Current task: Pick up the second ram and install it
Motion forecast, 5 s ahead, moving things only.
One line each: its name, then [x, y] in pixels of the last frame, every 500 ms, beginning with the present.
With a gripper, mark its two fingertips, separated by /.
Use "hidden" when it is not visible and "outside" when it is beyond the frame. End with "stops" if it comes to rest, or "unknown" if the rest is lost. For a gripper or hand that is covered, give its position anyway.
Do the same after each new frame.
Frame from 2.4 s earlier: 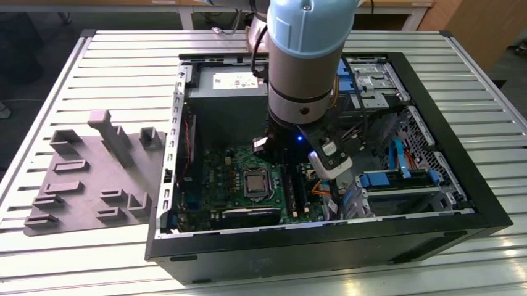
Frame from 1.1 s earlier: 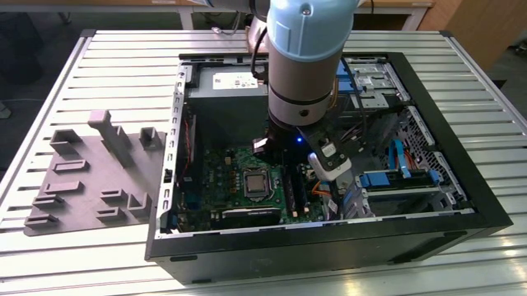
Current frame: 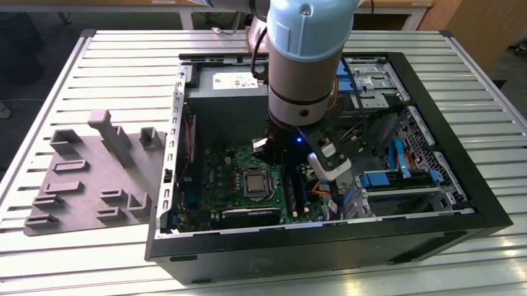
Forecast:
gripper: [292, 172]/[287, 173] [293, 170]/[288, 170] [294, 168]/[288, 168] [294, 167]/[288, 168] [291, 167]/[291, 168] [291, 167]/[291, 167] [291, 167]/[291, 167] [291, 165]/[291, 165] stops

